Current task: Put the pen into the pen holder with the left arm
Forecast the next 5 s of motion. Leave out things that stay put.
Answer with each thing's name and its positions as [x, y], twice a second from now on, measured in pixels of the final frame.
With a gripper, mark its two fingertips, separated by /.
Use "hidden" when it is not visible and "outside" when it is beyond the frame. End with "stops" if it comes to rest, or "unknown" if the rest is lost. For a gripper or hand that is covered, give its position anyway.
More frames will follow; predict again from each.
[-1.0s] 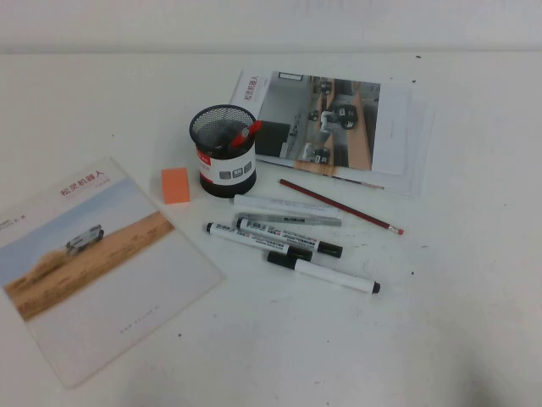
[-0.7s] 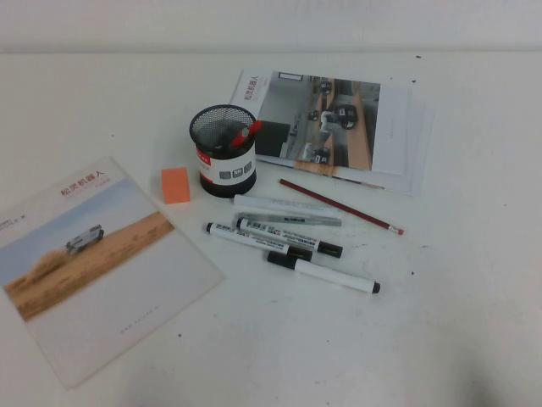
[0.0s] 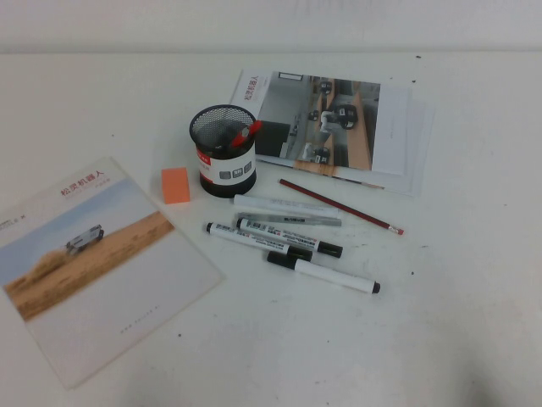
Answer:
white marker with black cap: [324, 272] [324, 272] [324, 272] [324, 272] [324, 272] [324, 272] [324, 272] [324, 271] [325, 270] [320, 278] [324, 249]
robot's left gripper: outside outside outside outside [149, 239]/[149, 239] [304, 271]/[304, 271] [338, 275]/[338, 276] [330, 276]/[324, 299] [335, 260]/[330, 284] [329, 270]/[325, 285] [323, 267]/[322, 275]

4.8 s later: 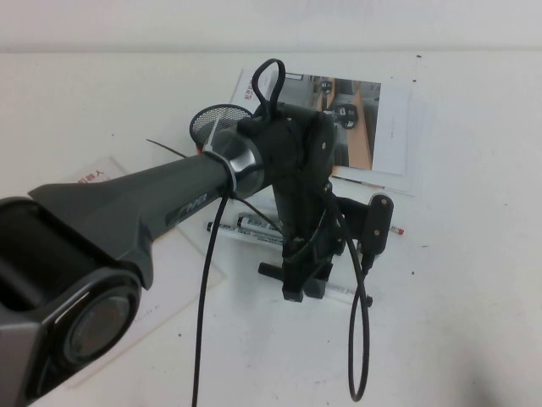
white marker with black cap: [315, 285] [336, 195] [271, 81] [190, 46] [222, 75] [228, 124] stops
robot's left gripper: [319, 284]/[317, 292] [338, 191]/[339, 200] [254, 87]/[262, 94] [191, 46]/[201, 49] [219, 74]/[228, 76] [210, 95]/[234, 100] [161, 35]/[162, 36] [49, 157]/[49, 157] [49, 263]/[50, 263] outside outside

